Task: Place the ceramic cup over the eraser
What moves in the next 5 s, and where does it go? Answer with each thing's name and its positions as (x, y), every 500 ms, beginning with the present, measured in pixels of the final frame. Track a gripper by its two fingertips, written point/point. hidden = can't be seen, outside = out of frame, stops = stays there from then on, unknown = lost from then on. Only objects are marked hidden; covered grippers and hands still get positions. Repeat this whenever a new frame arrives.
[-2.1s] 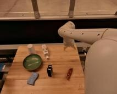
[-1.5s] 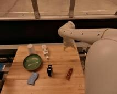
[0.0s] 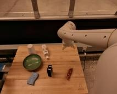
robot's right gripper: (63, 50)/(74, 48) (56, 46)/(67, 43) (44, 44)/(54, 40) (42, 44)/(52, 40) (43, 45)/(53, 41) (37, 45)/(47, 40) (33, 45)/(42, 40) (30, 45)/(38, 40) (29, 45)/(37, 40) (30, 46)/(38, 41) (28, 47)/(35, 41)

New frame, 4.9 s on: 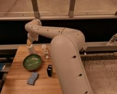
white ceramic cup: (31, 49) (31, 49) (31, 49) (31, 49) (31, 49) (31, 49) (31, 49) (32, 46) (37, 42) (43, 40) (46, 43)
robot's right gripper: (28, 47)/(36, 41) (26, 48)/(33, 42) (27, 49)/(33, 44) (27, 50)/(33, 45) (27, 51)/(33, 46) (29, 50)/(31, 48) (30, 48)/(30, 48) (31, 44)/(31, 44) (36, 39)/(37, 39) (42, 37)/(42, 37) (46, 38)/(47, 37)

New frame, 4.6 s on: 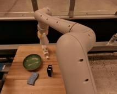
white ceramic cup: (44, 39) (47, 43) (49, 47) (51, 51) (50, 54) (50, 54) (52, 56) (55, 61) (54, 64) (52, 65) (51, 66)
robot's right gripper: (43, 37)/(43, 37) (46, 39)/(47, 38) (49, 43)/(50, 43) (50, 48)/(51, 48) (49, 51)/(50, 50) (49, 51)/(50, 50) (50, 52)/(51, 51) (55, 58)/(56, 57) (53, 60)/(54, 59) (52, 60)/(52, 60) (51, 61)/(52, 61)

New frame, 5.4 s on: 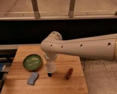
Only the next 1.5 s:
robot's right gripper: (50, 62)/(51, 62) (49, 64)/(51, 63) (44, 66)/(55, 61) (43, 67)/(56, 60)

